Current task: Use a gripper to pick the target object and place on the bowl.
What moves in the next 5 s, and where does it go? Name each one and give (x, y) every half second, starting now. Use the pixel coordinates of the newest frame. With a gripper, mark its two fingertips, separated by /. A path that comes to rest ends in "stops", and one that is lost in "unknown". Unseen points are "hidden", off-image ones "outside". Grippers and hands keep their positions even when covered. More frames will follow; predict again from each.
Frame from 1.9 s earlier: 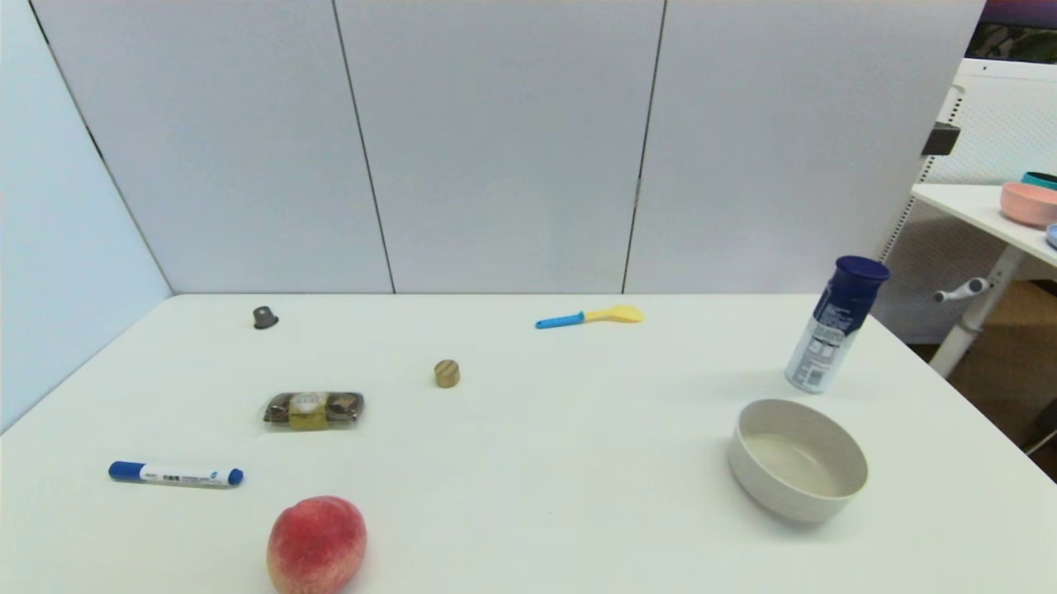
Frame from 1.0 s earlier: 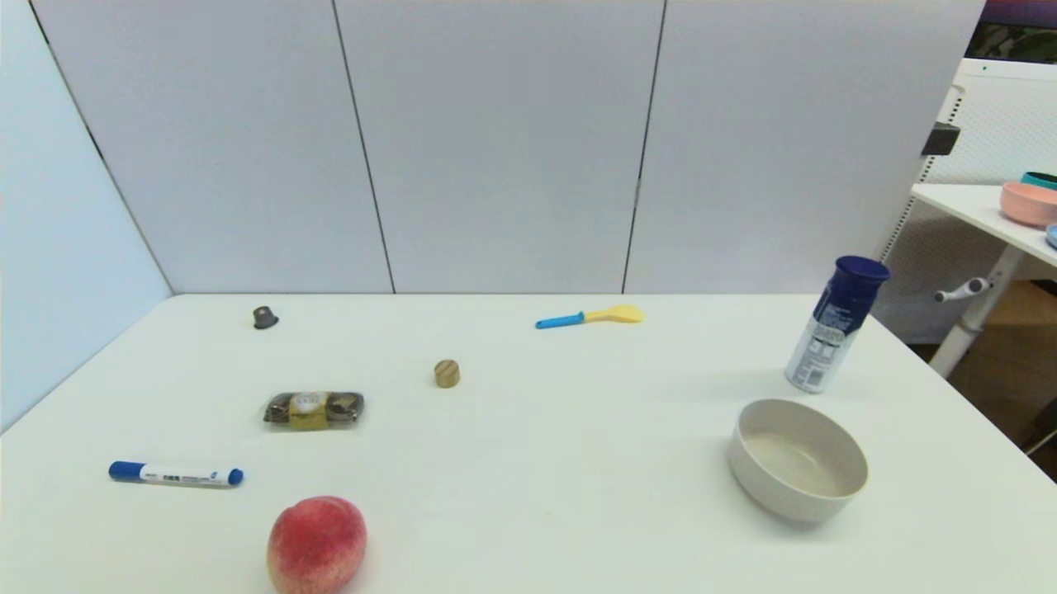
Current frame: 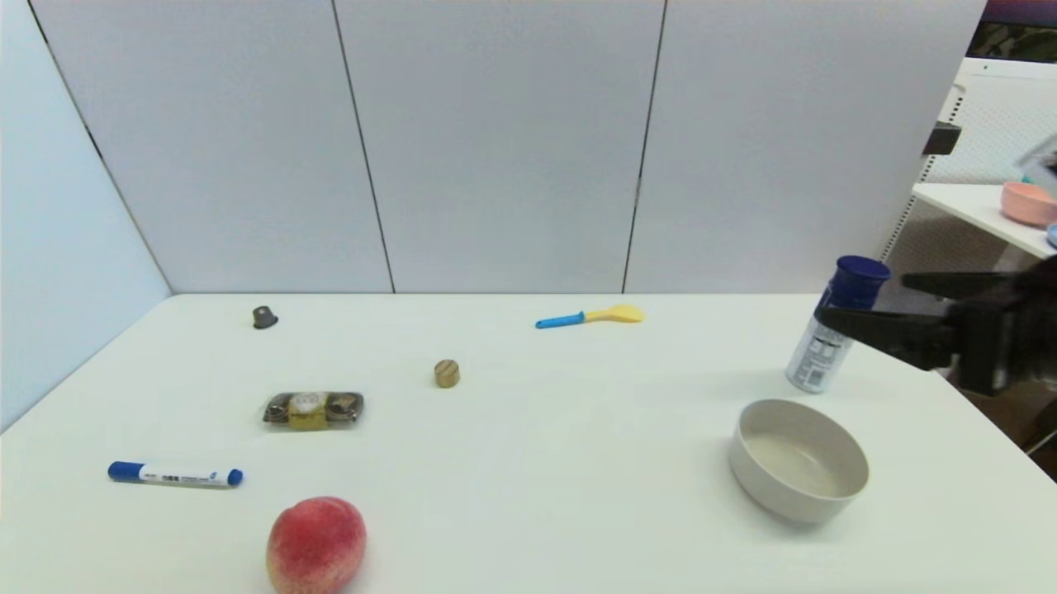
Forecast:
robot's right gripper: (827, 310)/(909, 277) (581, 329)/(643, 286) (487, 345)/(547, 302) (467, 358)/(520, 311) (461, 384)/(509, 338) (430, 397)/(479, 348) (422, 401)/(469, 352) (423, 405)/(471, 357) (420, 397)/(472, 355) (417, 394)/(469, 352) (410, 393)/(461, 351)

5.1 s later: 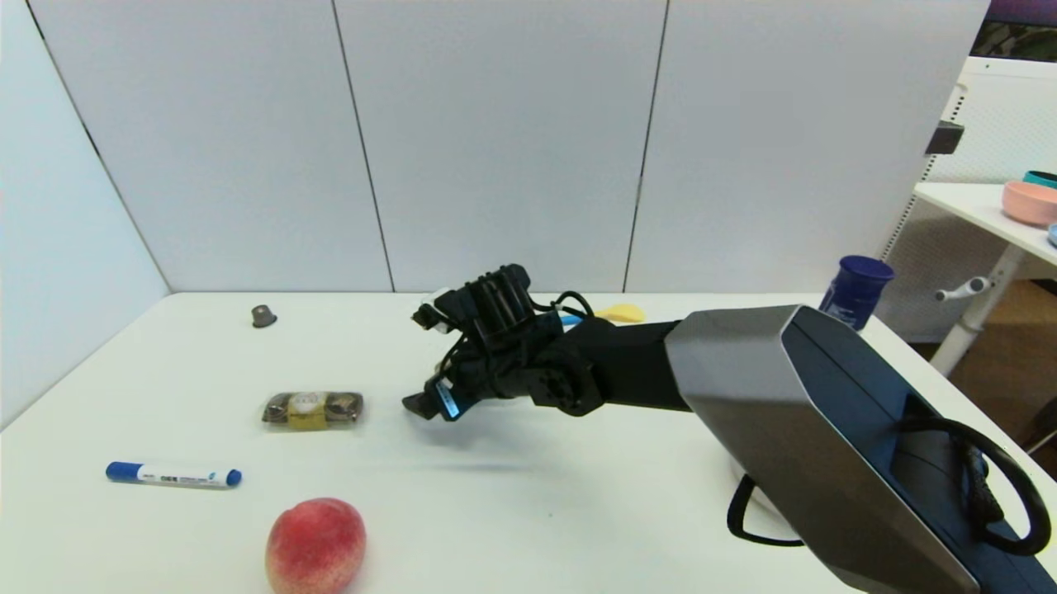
small tan wooden block: (446, 373) (446, 373) (444, 373) (439, 378) (441, 351) (503, 319) (630, 309) (739, 339) (799, 393) (810, 436) (804, 468)
robot's right gripper: (411, 396)/(461, 354) (411, 397)/(461, 355) (421, 390)/(454, 363) (432, 381)/(444, 370) (433, 364)/(446, 354) (484, 298)/(498, 289) (614, 295)/(629, 287) (741, 346)/(756, 336) (805, 396)/(822, 386) (803, 443)/(819, 434) (788, 461)/(819, 440)

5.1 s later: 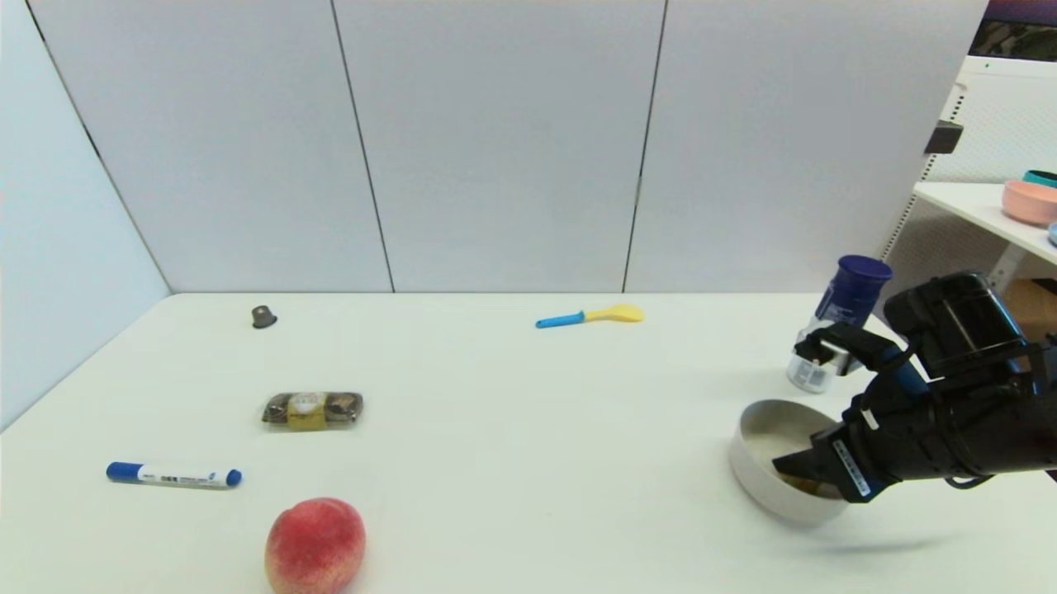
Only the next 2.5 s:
robot's right gripper: (786, 460)/(820, 437) (792, 401)/(847, 368) (949, 412)/(1034, 372) (1041, 508)/outside (1022, 592)/outside outside

